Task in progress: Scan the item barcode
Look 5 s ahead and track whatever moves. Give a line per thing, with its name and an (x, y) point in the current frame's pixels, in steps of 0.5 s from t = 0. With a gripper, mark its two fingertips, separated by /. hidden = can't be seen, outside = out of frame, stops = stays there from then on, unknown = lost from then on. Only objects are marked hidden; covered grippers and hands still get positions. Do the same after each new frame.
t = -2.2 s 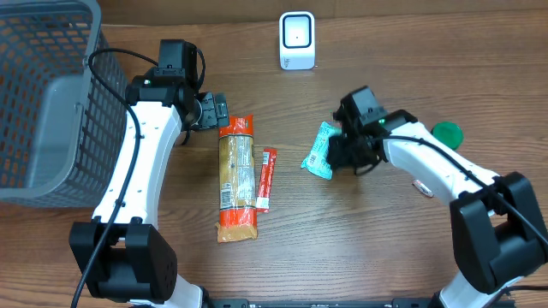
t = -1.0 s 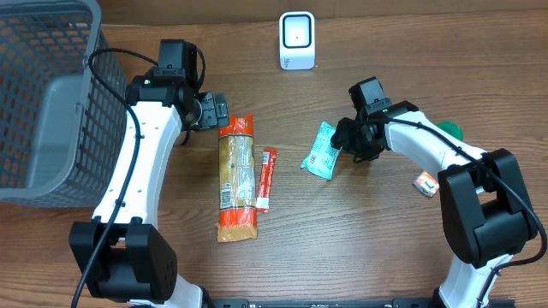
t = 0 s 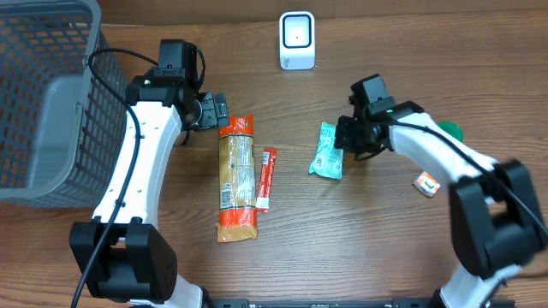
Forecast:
teal snack packet: (328, 151) (332, 116) (335, 80) (321, 15) hidden hidden (311, 4) (304, 13) (303, 16) (315, 13) hidden
right gripper: (339, 123)/(336, 145) (344, 93)/(343, 117) (349, 62)/(349, 87) (325, 19)/(325, 43) outside outside (300, 4)/(316, 9) (297, 11)/(312, 23) (296, 13)/(313, 27) (317, 10)/(331, 26) (358, 17)/(368, 26)

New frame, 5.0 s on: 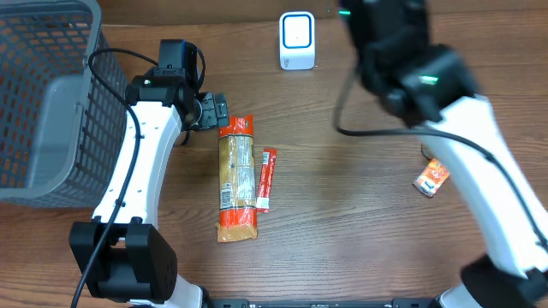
teal snack packet: hidden (391, 134) (381, 173) (384, 181) (388, 181) (401, 181) stops
right gripper: (358, 17)/(368, 26) (382, 129)/(402, 130) (371, 162)/(393, 164) (372, 171)/(394, 173) (374, 182)/(397, 183) (384, 183)/(406, 184) (384, 183)/(406, 181) (322, 163)/(330, 175) (268, 163)/(266, 184) (263, 173)/(261, 194) (268, 174)/(267, 195)

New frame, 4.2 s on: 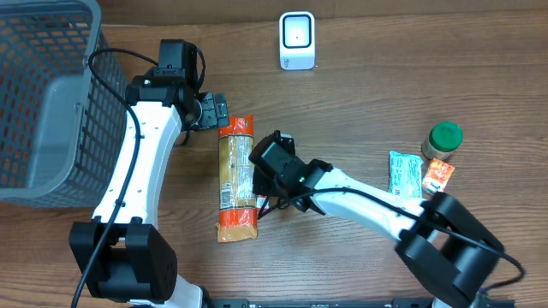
thin red stick packet: (266, 180) (267, 180) (269, 180) (270, 181) (273, 181) (275, 181) (277, 179) (285, 172) stops
right gripper: (259, 173)/(258, 193) (265, 174)/(264, 195) (270, 175)/(270, 196) (276, 175)/(276, 197) (266, 181)/(269, 201) (260, 183)/(266, 203) (263, 179)/(270, 200) (273, 167)/(280, 187) (295, 166)/(303, 186) (302, 173)/(310, 190) (301, 172)/(309, 189)

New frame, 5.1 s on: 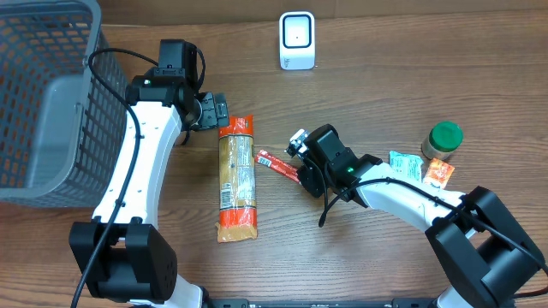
thin red stick packet: (285, 169) (291, 169) (296, 168) (301, 168) (306, 167) (310, 167) (311, 171) (312, 175) (316, 150) (326, 81) (325, 49)
right gripper: (301, 172)/(308, 189) (304, 174)/(312, 189) (308, 176)/(315, 190) (313, 177)/(319, 191) (320, 179)/(327, 196) (327, 181)/(335, 200) (332, 184)/(340, 203) (338, 187)/(346, 205) (342, 161)/(350, 179) (343, 94)/(351, 107) (341, 61)/(349, 71)

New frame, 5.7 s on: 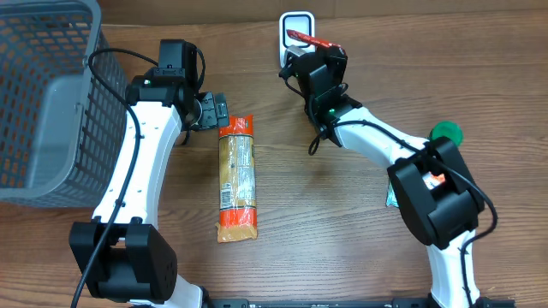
thin red stick packet: (315, 41) (318, 34) (320, 39) (320, 36) (305, 28) (319, 47) (342, 68) hidden hidden (408, 173) (409, 172)
right gripper: (332, 47)/(343, 51) (332, 42)/(344, 48) (333, 46)/(345, 52) (333, 44)/(345, 50) (319, 41)/(331, 48) (326, 55)/(337, 62) (362, 108)/(376, 113) (394, 175)/(411, 177) (396, 190)/(413, 192) (392, 186)/(411, 186) (390, 188)/(410, 186)

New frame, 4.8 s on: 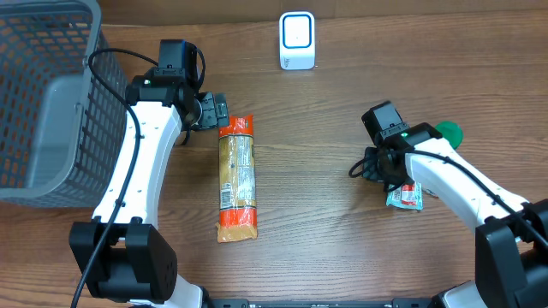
long pasta pack with orange ends: (237, 179) (237, 179) (237, 179) (237, 179) (237, 179) (237, 179) (237, 179) (254, 179) (281, 174) stops
left gripper: (225, 99)/(228, 121) (225, 99)/(228, 121) (225, 99)/(228, 121) (225, 98)/(228, 121) (224, 101)/(227, 123) (221, 125)/(223, 145) (225, 148)/(227, 167) (240, 161)/(241, 181) (268, 165)/(268, 186) (264, 155)/(265, 175) (267, 149)/(269, 170)
right gripper: (388, 183)/(409, 182) (393, 196)/(412, 192) (342, 172)/(349, 182) (293, 157)/(290, 179) (262, 174)/(262, 198) (261, 175)/(261, 199) (260, 175)/(260, 199) (264, 177)/(265, 201) (287, 166)/(286, 190) (301, 169)/(301, 196) (290, 184)/(288, 210)

